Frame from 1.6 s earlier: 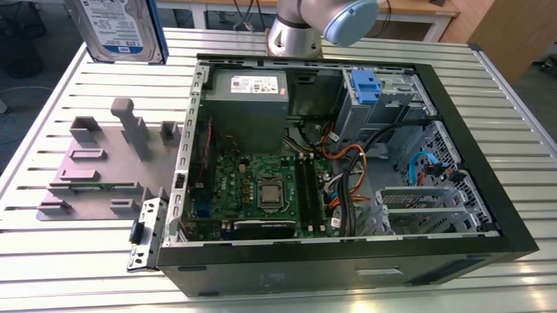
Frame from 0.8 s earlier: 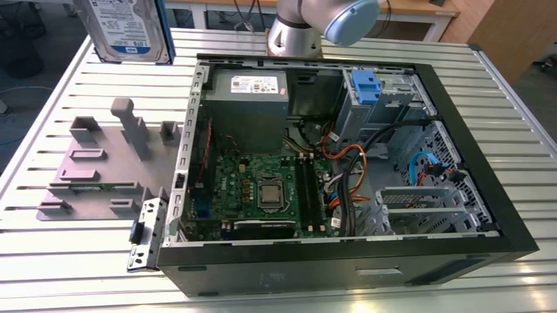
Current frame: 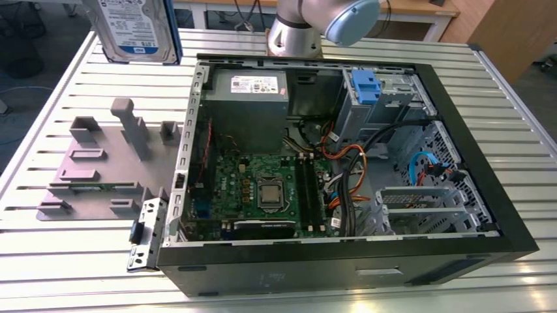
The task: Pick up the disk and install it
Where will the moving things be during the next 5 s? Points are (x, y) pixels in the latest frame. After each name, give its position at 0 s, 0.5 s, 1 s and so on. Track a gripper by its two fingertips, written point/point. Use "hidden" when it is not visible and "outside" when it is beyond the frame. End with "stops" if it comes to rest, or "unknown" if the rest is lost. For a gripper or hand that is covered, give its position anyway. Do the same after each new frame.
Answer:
hard disk in blue caddy: (132, 20) (137, 20) (142, 21) (146, 21) (151, 21) (156, 21) (161, 21) (166, 21) (171, 21) (176, 22) (180, 22)
gripper: (109, 1)/(103, 11) (115, 1)/(109, 11) (120, 1)/(114, 11) (125, 1)/(120, 11) (131, 1)/(126, 11) (136, 1)/(131, 11) (142, 1)/(137, 11) (146, 1)/(142, 11) (151, 1)/(147, 11) (156, 1)/(152, 11) (161, 1)/(157, 12)

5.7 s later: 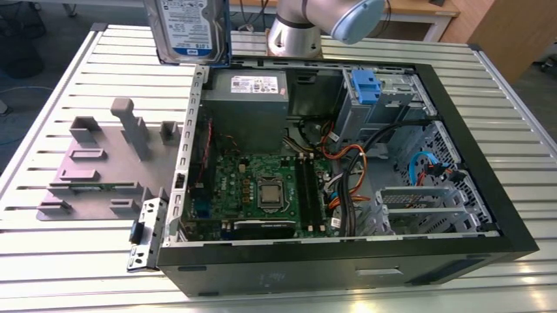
hard disk in blue caddy: (187, 22) (192, 22) (197, 22) (201, 22) (206, 23) (210, 23) (215, 23) (220, 23) (225, 23) (229, 23) (233, 23)
gripper: (168, 1)/(164, 12) (173, 1)/(169, 12) (178, 1)/(174, 12) (182, 1)/(179, 12) (187, 1)/(184, 12) (192, 1)/(189, 12) (196, 1)/(194, 12) (201, 1)/(198, 12) (205, 2)/(203, 12) (210, 2)/(208, 12) (215, 2)/(213, 12)

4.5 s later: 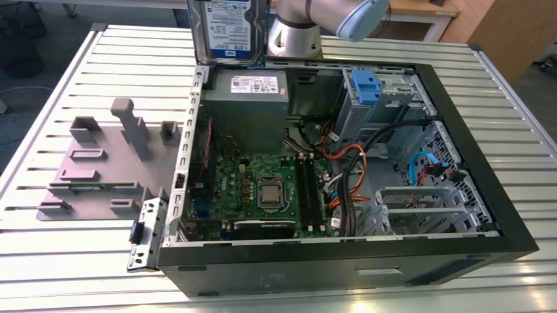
hard disk in blue caddy: (229, 23) (233, 23) (238, 23) (243, 23) (248, 23) (252, 23) (257, 23) (261, 24) (266, 24) (271, 24) (275, 24)
gripper: (210, 2)/(208, 12) (215, 2)/(213, 12) (219, 2)/(218, 12) (224, 2)/(223, 12) (229, 2)/(228, 12) (233, 2)/(232, 12) (238, 2)/(237, 12) (243, 2)/(242, 12) (247, 2)/(247, 12) (252, 2)/(252, 12) (257, 2)/(257, 12)

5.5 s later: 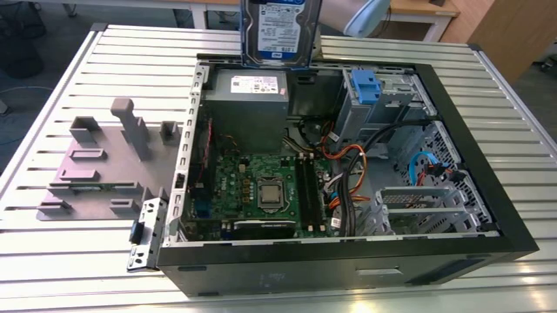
hard disk in blue caddy: (279, 24) (284, 25) (289, 25) (293, 25) (298, 25) (302, 25) (307, 25) (312, 25) (314, 25) stops
gripper: (261, 2)/(261, 12) (266, 2)/(267, 12) (271, 2)/(272, 12) (276, 2)/(277, 12) (281, 2)/(282, 12) (286, 2)/(287, 12) (290, 2)/(292, 12) (295, 2)/(296, 12) (299, 2)/(301, 12) stops

